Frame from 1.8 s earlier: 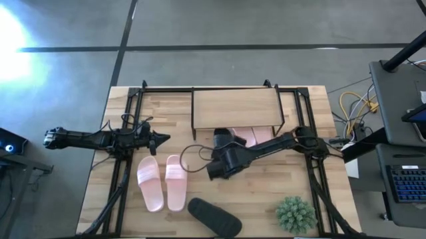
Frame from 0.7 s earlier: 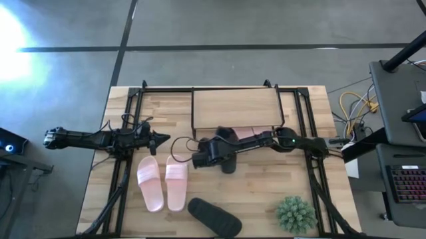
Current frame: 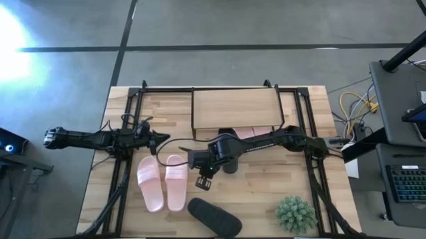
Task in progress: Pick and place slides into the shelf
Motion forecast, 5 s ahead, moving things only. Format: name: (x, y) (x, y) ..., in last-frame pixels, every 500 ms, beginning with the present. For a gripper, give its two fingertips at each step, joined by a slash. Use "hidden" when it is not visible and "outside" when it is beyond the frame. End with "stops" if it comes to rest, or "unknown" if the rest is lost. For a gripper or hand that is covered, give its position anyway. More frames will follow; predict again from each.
black slide: (215, 217) (215, 217) (215, 217) (215, 217) (214, 218) (212, 220) (215, 219) (219, 216) (217, 213) (214, 210) (218, 207)
robot's left gripper: (170, 136)/(170, 136) (171, 149)/(171, 149) (160, 171)/(160, 171) (165, 170)/(165, 170) (159, 178)/(159, 178) (160, 178)/(160, 178) (160, 178)/(160, 178) (160, 178)/(160, 178) (162, 179)/(162, 179) (162, 179)/(162, 179) (166, 173)/(166, 173)
robot's right gripper: (204, 175)/(204, 175) (216, 204)/(218, 198) (215, 215)/(219, 205) (216, 209)/(221, 200) (212, 218)/(217, 210) (210, 224)/(214, 215) (217, 222)/(220, 213) (223, 222)/(226, 214) (220, 220)/(221, 217) (216, 204)/(216, 204) (221, 164)/(222, 162)

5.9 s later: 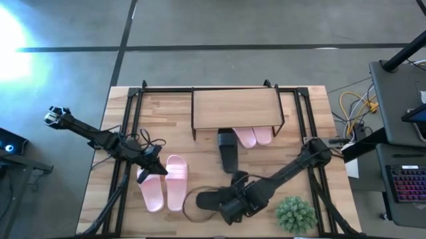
black slide: (224, 200) (219, 196) (214, 191) (205, 178) (197, 169) (196, 168) (196, 167) (194, 169) stops
pink slide: (150, 184) (150, 184) (150, 184) (147, 184) (142, 185) (140, 186) stops
pink slide: (176, 183) (175, 182) (174, 182) (169, 180) (163, 180) (161, 181) (161, 181) (160, 183) stops
robot's right gripper: (228, 200)/(230, 188) (236, 213)/(243, 207) (223, 208)/(231, 204) (210, 175)/(217, 171) (199, 167)/(206, 162) (195, 147)/(202, 142) (209, 166)/(216, 161) (206, 163)/(213, 158) (196, 165)/(203, 161) (191, 149)/(196, 145) (198, 172)/(202, 168)

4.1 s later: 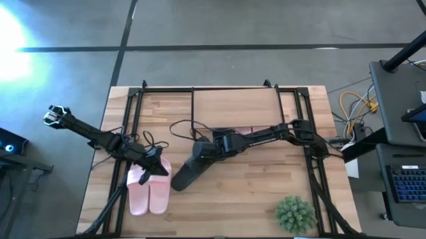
black slide: (192, 171) (192, 170) (192, 170) (192, 170) (192, 170) (194, 170) (197, 167) (200, 161) stops
robot's left gripper: (168, 175)/(168, 175) (168, 175)/(168, 175) (168, 175)/(168, 175) (168, 175)/(168, 175) (176, 171)/(176, 171) (184, 173)/(184, 173) (194, 165)/(194, 165) (205, 160)/(205, 160) (207, 165)/(207, 165) (218, 164)/(218, 164) (207, 166)/(207, 166)
robot's right gripper: (195, 163)/(201, 159) (193, 151)/(199, 146) (199, 172)/(201, 170) (196, 172)/(196, 171) (194, 166)/(194, 166) (205, 165)/(206, 165) (207, 166)/(207, 166) (207, 166)/(207, 166) (209, 165)/(210, 165) (215, 171)/(216, 170) (229, 172)/(229, 172)

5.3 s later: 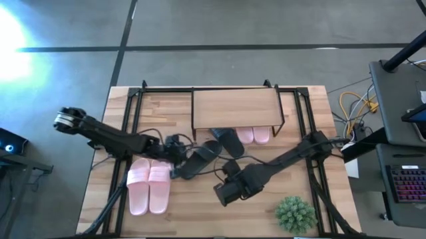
black slide: (226, 137) (226, 137) (226, 137) (226, 137) (226, 137) (226, 137) (226, 137) (226, 136) (226, 134) (225, 125) (223, 123)
black slide: (201, 160) (202, 161) (208, 163) (214, 164) (214, 164) (212, 160) (206, 140) (205, 129) (205, 129) (206, 127) (207, 123)
robot's left gripper: (189, 159)/(189, 159) (182, 161)/(182, 161) (197, 169)/(197, 169) (205, 171)/(205, 171) (193, 159)/(193, 159) (183, 151)/(183, 151) stops
robot's right gripper: (230, 180)/(230, 180) (223, 180)/(223, 179) (223, 176)/(223, 176) (226, 178)/(226, 178) (227, 197)/(227, 197) (221, 186)/(221, 186) (210, 167)/(210, 167) (207, 151)/(207, 151) (231, 167)/(231, 167) (231, 149)/(231, 149) (219, 159)/(219, 159)

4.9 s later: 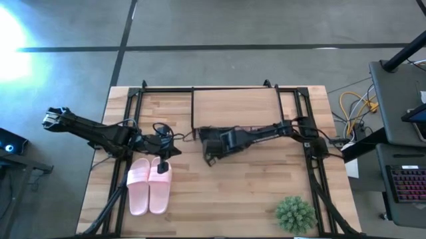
pink slide: (138, 187) (138, 187) (138, 187) (138, 187) (138, 187) (139, 185) (138, 181) (160, 171) (197, 139) (214, 108) (222, 108)
robot's left gripper: (181, 152)/(181, 152) (169, 168)/(169, 168) (150, 187)/(150, 187) (137, 192)/(137, 192) (136, 186)/(139, 193) (136, 172)/(140, 179) (137, 169)/(137, 169) (160, 157)/(160, 157) (196, 122)/(196, 122) (213, 93)/(213, 93) (221, 91)/(222, 94)
robot's right gripper: (218, 152)/(218, 152) (222, 181)/(222, 181) (210, 187)/(210, 187) (200, 179)/(200, 179) (200, 180)/(200, 180) (200, 180)/(201, 179) (199, 174)/(199, 174) (207, 148)/(208, 148) (230, 139)/(230, 138) (247, 128)/(247, 128) (250, 126)/(250, 125)

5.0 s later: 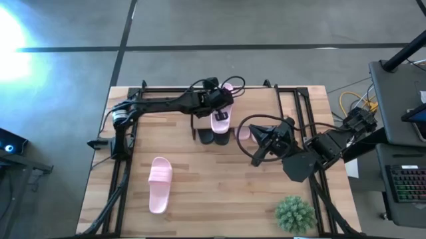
pink slide: (160, 185) (160, 185) (160, 185) (160, 185) (160, 185) (185, 179) (202, 175) (202, 175) (202, 174) (202, 171) (202, 166)
robot's left gripper: (221, 91)/(222, 94) (221, 96)/(224, 105) (178, 148)/(178, 157) (159, 180)/(158, 188) (141, 179)/(143, 186) (157, 178)/(158, 185) (189, 167)/(190, 174) (167, 168)/(169, 175) (161, 167)/(164, 174) stops
robot's right gripper: (250, 126)/(250, 125) (251, 128)/(251, 128) (252, 133)/(252, 133) (245, 153)/(245, 153) (234, 166)/(234, 166) (231, 168)/(231, 168) (230, 174)/(230, 173) (213, 186)/(213, 185) (208, 178)/(210, 172) (210, 174)/(213, 166) (206, 165)/(208, 157)

